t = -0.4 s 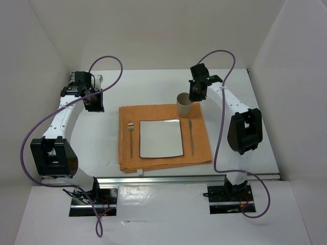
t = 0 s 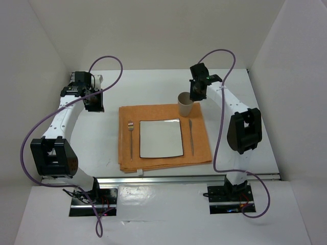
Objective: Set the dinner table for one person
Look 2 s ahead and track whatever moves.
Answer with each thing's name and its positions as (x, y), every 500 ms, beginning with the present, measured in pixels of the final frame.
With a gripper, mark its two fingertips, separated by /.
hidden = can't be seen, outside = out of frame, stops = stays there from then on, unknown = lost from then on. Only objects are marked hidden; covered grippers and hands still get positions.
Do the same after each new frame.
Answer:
robot's left gripper: (100, 111)/(103, 110) (100, 111)/(103, 110) (98, 110)/(102, 110) (76, 120)/(79, 120) (73, 123)/(77, 123)
robot's right gripper: (194, 100)/(194, 100) (191, 99)/(198, 100) (205, 80)/(223, 85) (229, 121)/(245, 132) (232, 120)/(248, 132)

